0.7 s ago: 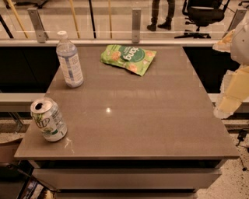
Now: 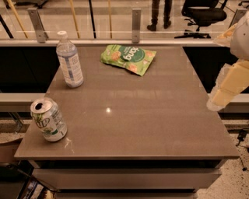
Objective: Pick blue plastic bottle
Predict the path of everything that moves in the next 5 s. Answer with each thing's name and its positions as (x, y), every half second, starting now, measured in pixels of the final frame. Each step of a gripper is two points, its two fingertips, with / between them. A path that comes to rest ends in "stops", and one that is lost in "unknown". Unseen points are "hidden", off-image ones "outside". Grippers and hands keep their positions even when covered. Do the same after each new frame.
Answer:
robot gripper: (211, 107)/(215, 41) (193, 94)/(206, 35) (175, 81)/(197, 28) (156, 74)/(184, 29) (135, 68)/(171, 28) (123, 66)/(159, 31) (110, 64)/(146, 33) (101, 64)/(139, 34) (97, 65)/(134, 36) (87, 69)/(123, 42) (76, 74)/(111, 47)

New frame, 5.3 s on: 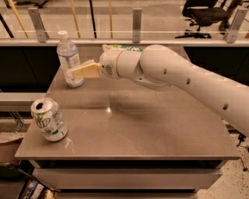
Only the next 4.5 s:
clear plastic bottle with blue label: (70, 61) (70, 61) (70, 61) (69, 62) (69, 62) (68, 62) (66, 61) (65, 50) (63, 40) (59, 31)
robot gripper: (69, 73)/(104, 47) (60, 70)/(94, 46) (51, 68)/(85, 45) (54, 64)/(77, 47) (56, 60)/(69, 50) (55, 59)/(68, 49) (54, 58)/(67, 48) (52, 49)/(66, 38) (51, 39)/(65, 27) (45, 30)/(60, 17)

